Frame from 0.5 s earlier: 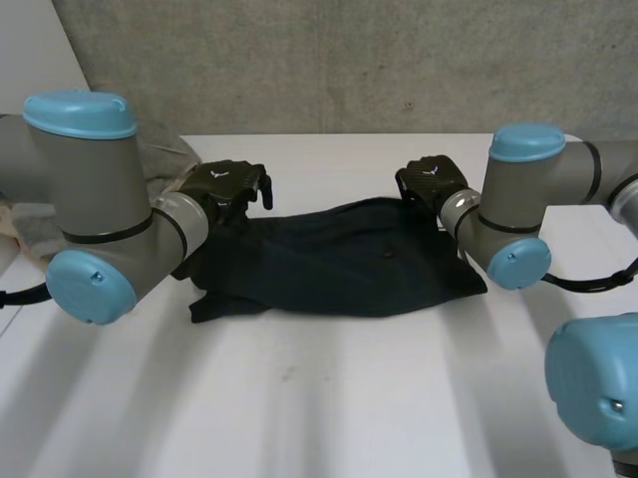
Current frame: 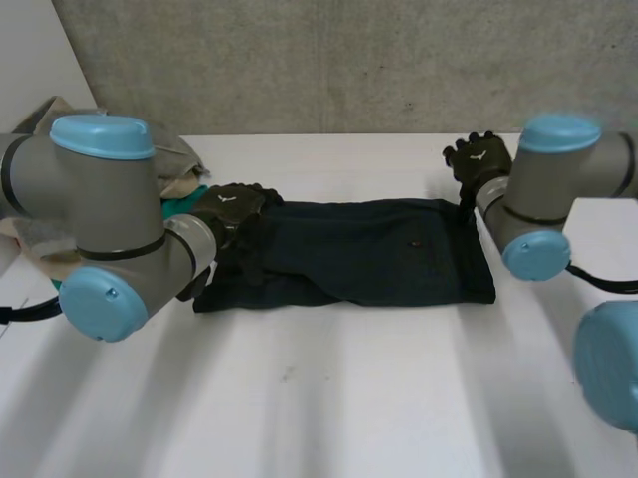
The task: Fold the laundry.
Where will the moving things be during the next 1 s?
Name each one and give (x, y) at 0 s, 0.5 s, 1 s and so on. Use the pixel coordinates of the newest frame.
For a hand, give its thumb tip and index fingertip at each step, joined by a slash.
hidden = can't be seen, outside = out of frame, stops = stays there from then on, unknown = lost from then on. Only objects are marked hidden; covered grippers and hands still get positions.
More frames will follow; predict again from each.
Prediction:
dark navy shorts: (345, 254) (345, 254) (411, 270)
left robot hand: (257, 282)/(282, 202) (261, 282)/(291, 198) (262, 280)/(293, 194)
right robot hand: (463, 223)/(447, 159) (469, 319)/(455, 248) (541, 266)/(530, 243)

